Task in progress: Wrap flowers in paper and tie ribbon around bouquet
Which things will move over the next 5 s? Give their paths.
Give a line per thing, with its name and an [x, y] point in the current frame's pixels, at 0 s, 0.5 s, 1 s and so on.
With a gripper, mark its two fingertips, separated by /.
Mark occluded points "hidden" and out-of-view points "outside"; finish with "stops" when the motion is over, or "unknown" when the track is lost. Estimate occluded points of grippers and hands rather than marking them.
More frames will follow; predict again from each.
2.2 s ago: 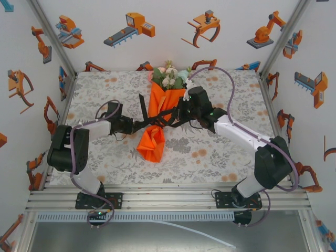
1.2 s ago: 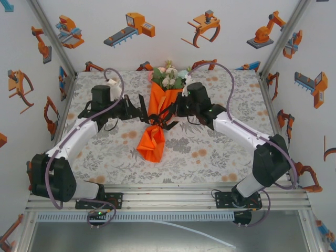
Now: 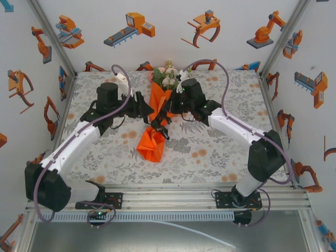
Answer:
black ribbon: [157, 121] [156, 120] [155, 120] [153, 119] [150, 122] [149, 121] [150, 122] [152, 123] [153, 125] stops
robot's left gripper: [144, 101]/[151, 101] [155, 108]/[160, 109] [157, 109]/[157, 109] [140, 115]/[140, 115] [126, 124]/[130, 121] [119, 114]/[127, 109] [137, 100]/[145, 98] [148, 116]/[153, 114] [151, 109]/[151, 109] [149, 106]/[153, 106] [128, 109]/[135, 107]
robot's right gripper: [166, 100]/[166, 100] [160, 104]/[160, 104] [157, 102]/[162, 103] [171, 117]/[178, 118] [169, 123]/[170, 123] [168, 113]/[168, 113] [172, 116]/[172, 116] [171, 119]/[171, 119] [171, 121]/[171, 121] [171, 125]/[171, 125] [172, 125]/[172, 125]

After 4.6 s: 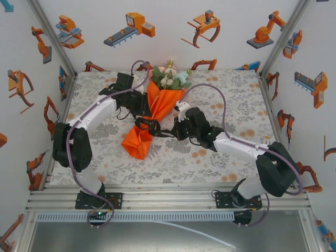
black ribbon: [152, 127] [151, 126] [150, 125] [147, 121] [144, 118] [141, 115] [141, 117] [141, 119] [141, 120] [140, 120] [138, 119]
robot's left gripper: [147, 107]/[151, 107] [129, 111]/[136, 109] [138, 112]/[139, 112] [138, 100]/[139, 99] [135, 94]/[137, 93] [133, 94]/[134, 93] [120, 104]/[125, 103] [122, 94]/[131, 93] [148, 107]/[155, 110] [149, 112]/[153, 114] [151, 112]/[151, 112]
robot's right gripper: [171, 125]/[171, 125] [172, 125]/[172, 125] [170, 126]/[170, 126] [156, 116]/[156, 116] [148, 96]/[148, 96] [142, 113]/[142, 113] [148, 121]/[148, 121] [150, 120]/[150, 120] [154, 125]/[154, 125] [153, 125]/[153, 125] [151, 119]/[151, 119]

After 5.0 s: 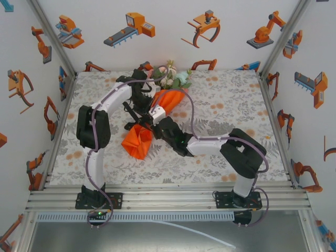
black ribbon: [138, 119] [138, 119] [139, 119] [140, 118] [143, 117] stops
robot's left gripper: [151, 112]/[151, 112] [152, 109]/[152, 109] [152, 108]/[152, 108] [152, 107]/[152, 107] [145, 103]/[150, 103] [128, 106]/[135, 104] [137, 114]/[141, 112] [155, 116]/[161, 117] [152, 122]/[158, 124] [150, 119]/[157, 121] [148, 122]/[155, 124]
robot's right gripper: [151, 120]/[151, 120] [148, 115]/[154, 111] [148, 116]/[156, 112] [148, 112]/[156, 109] [149, 108]/[150, 108] [147, 111]/[155, 108] [153, 108]/[160, 107] [178, 111]/[186, 113] [181, 112]/[189, 114] stops

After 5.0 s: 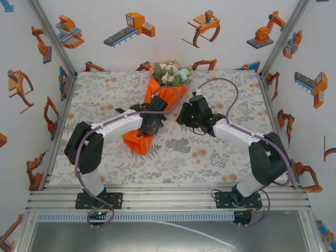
robot's left gripper: [148, 122]/[155, 124] [150, 123]/[152, 124] [142, 113]/[142, 113] [136, 107]/[136, 107] [138, 108]/[138, 108] [141, 107]/[141, 107] [144, 106]/[144, 106] [149, 105]/[149, 105] [150, 105]/[150, 105] [151, 103]/[151, 103] [152, 102]/[152, 102]
robot's right gripper: [181, 113]/[189, 115] [181, 113]/[189, 115] [174, 111]/[182, 112] [153, 106]/[159, 107] [153, 107]/[155, 107] [152, 106]/[152, 106] [148, 109]/[151, 109] [153, 109]/[159, 109] [166, 106]/[168, 107] [155, 104]/[158, 104] [153, 104]/[157, 104]

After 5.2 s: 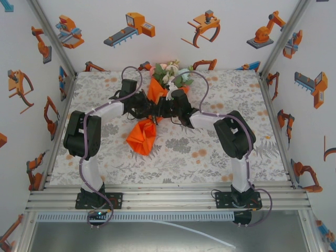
robot's left gripper: [152, 102]/[152, 102] [153, 102]/[153, 102] [153, 101]/[153, 101] [147, 100]/[150, 98] [150, 102]/[155, 100] [152, 106]/[152, 106] [147, 106]/[147, 106] [145, 104]/[148, 103] [130, 98]/[135, 96] [135, 103]/[142, 100] [133, 111]/[139, 107]
robot's right gripper: [155, 104]/[159, 104] [156, 104]/[162, 104] [158, 104]/[159, 104] [159, 105]/[159, 105] [158, 107]/[158, 107] [159, 108]/[159, 108] [162, 106]/[162, 106] [167, 108]/[167, 108] [173, 107]/[173, 107] stops

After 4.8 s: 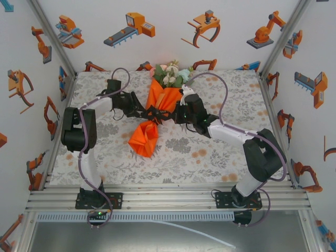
orange-wrapped flower bouquet: [161, 106] [161, 106] [161, 106] [161, 106] [161, 106] [161, 106] [161, 106] [164, 108] [167, 109] stops
black ribbon: [152, 114] [152, 114] [150, 114] [150, 118] [151, 119] [150, 120] [153, 121] [159, 124] [161, 127] stops
robot's left gripper: [137, 108]/[142, 105] [136, 109]/[138, 108] [122, 97]/[122, 97] [117, 103]/[117, 103] [117, 101]/[117, 101] [113, 101]/[117, 98] [123, 107]/[131, 103] [147, 136]/[150, 135] [142, 127]/[149, 126] [144, 123]/[145, 121] [146, 124]/[151, 121]
robot's right gripper: [173, 108]/[173, 108] [173, 108]/[173, 108] [179, 110]/[179, 110] [190, 119]/[190, 119] [187, 117]/[187, 117] [189, 119]/[189, 119] [186, 115]/[190, 115] [182, 111]/[187, 111] [174, 111]/[179, 110] [162, 110]/[167, 110] [161, 114]/[166, 113]

